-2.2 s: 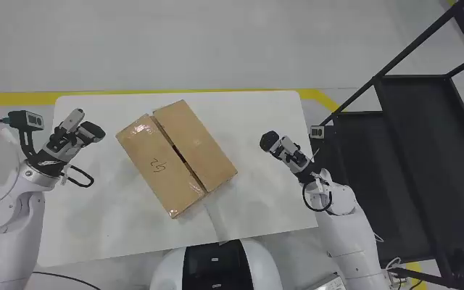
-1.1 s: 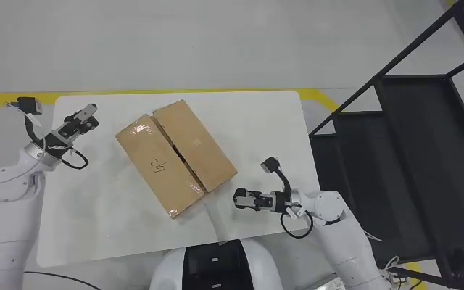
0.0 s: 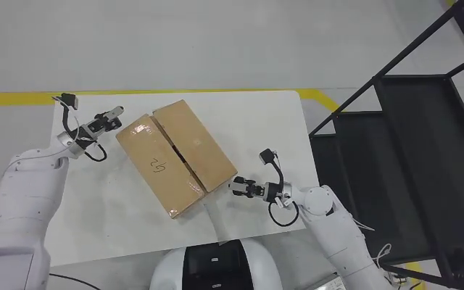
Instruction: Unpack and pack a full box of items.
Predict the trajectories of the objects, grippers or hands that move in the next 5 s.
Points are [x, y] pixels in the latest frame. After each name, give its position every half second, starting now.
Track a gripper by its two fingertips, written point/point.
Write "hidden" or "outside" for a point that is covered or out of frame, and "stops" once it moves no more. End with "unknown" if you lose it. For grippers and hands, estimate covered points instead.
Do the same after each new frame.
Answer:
brown cardboard box: [177, 159] [178, 159] [181, 163] [185, 167] stops
robot's left gripper: [120, 115]/[121, 109] [127, 135]/[126, 130] [134, 162]/[134, 158] [128, 162]/[123, 159] [140, 178]/[135, 175] [119, 153]/[106, 153] [126, 144]/[111, 154] [129, 142]/[120, 151] [128, 140]/[120, 149] [128, 141]/[114, 151] [145, 151]/[126, 164]
robot's right gripper: [229, 185]/[233, 184] [228, 164]/[235, 167] [238, 134]/[243, 138] [242, 153]/[249, 158] [232, 141]/[239, 147] [246, 144]/[249, 147] [254, 180]/[248, 166] [244, 180]/[244, 169] [232, 184]/[233, 173] [235, 233]/[227, 210] [219, 257]/[223, 229]

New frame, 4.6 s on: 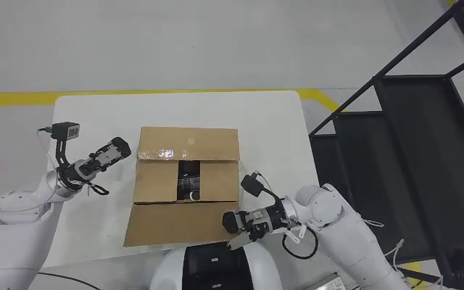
robot's left gripper: [130, 142]/[117, 152] [148, 154]/[126, 166] [154, 174]/[138, 177] [148, 163]/[130, 162] [148, 140]/[111, 131] [141, 95]/[101, 80] [153, 138]/[110, 122] [155, 181]/[130, 167] [150, 148]/[116, 131] [153, 111]/[125, 91] [154, 117]/[145, 96]
robot's right gripper: [231, 248]/[224, 222] [217, 256]/[224, 227] [217, 242]/[226, 220] [241, 223]/[236, 209] [275, 199]/[257, 191] [285, 190]/[267, 185] [284, 191]/[264, 188] [269, 200]/[253, 195] [274, 195]/[256, 192] [279, 191]/[261, 188] [279, 190]/[262, 187]

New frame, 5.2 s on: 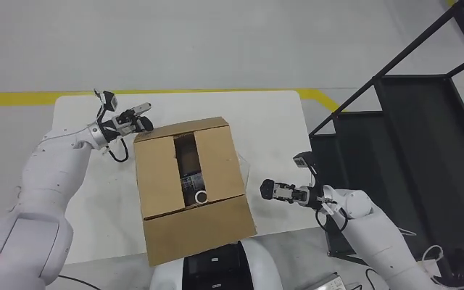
robot's left gripper: [151, 124]/[148, 104] [133, 103]/[115, 82] [121, 144]/[94, 133] [122, 164]/[94, 155] [119, 158]/[93, 155] [104, 145]/[61, 151] [103, 166]/[67, 159] [106, 180]/[90, 161] [124, 168]/[113, 151] [126, 149]/[108, 149] [191, 152]/[197, 144]
robot's right gripper: [276, 192]/[260, 188] [250, 194]/[243, 183] [196, 203]/[210, 184] [190, 202]/[205, 186] [161, 208]/[184, 196] [122, 225]/[138, 202] [91, 255]/[116, 224] [137, 219]/[153, 195] [213, 196]/[210, 184] [235, 191]/[226, 179] [252, 184]/[243, 177]

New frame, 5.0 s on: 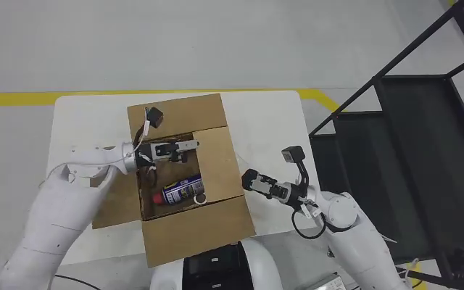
robot's left gripper: [191, 152]/[197, 144] [203, 154]/[213, 145] [229, 145]/[229, 136] [246, 149]/[247, 136] [209, 139]/[204, 134] [158, 144]/[144, 148] [100, 138]/[68, 145] stops
robot's right gripper: [252, 184]/[243, 177] [249, 194]/[239, 183] [255, 219]/[237, 199] [258, 204]/[247, 191] [260, 179]/[260, 178] [251, 175]/[257, 173] [218, 191]/[233, 164] [185, 205]/[211, 169] stops

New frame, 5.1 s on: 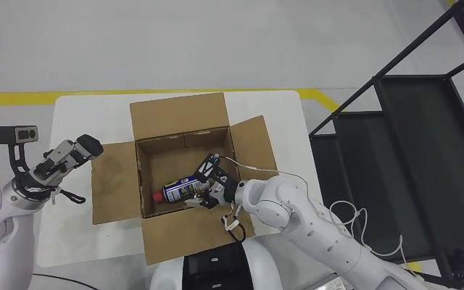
blue spray can with red cap: [182, 189] [182, 189] [182, 189] [182, 189] [182, 189] [182, 189] [182, 189] [181, 186] [179, 183] [188, 169] [194, 159]
robot's right gripper: [185, 205]/[211, 169] [185, 205]/[211, 169] [185, 205]/[211, 169] [189, 205]/[206, 161] [188, 203]/[191, 158] [189, 202]/[193, 157] [184, 202]/[178, 160] [186, 203]/[178, 166] [181, 192]/[177, 172] [185, 179]/[187, 157] [194, 169]/[202, 146]

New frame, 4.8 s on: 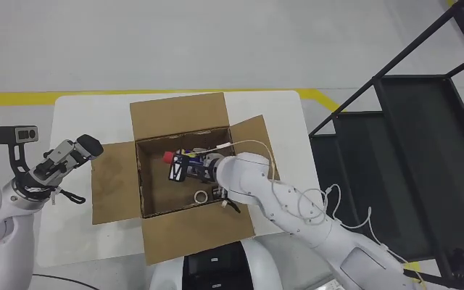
blue spray can with red cap: [194, 161] [196, 155] [196, 155] [196, 155] [234, 125] [257, 123] [286, 106] [312, 112] [311, 116] [303, 122] [297, 127]
robot's right gripper: [194, 174]/[200, 151] [195, 169]/[202, 146] [195, 169]/[202, 146] [195, 169]/[202, 146] [226, 140]/[242, 118] [246, 133]/[262, 114] [272, 113]/[291, 99] [301, 112]/[318, 108] [300, 116]/[318, 112] [294, 127]/[310, 127] [287, 125]/[303, 125]

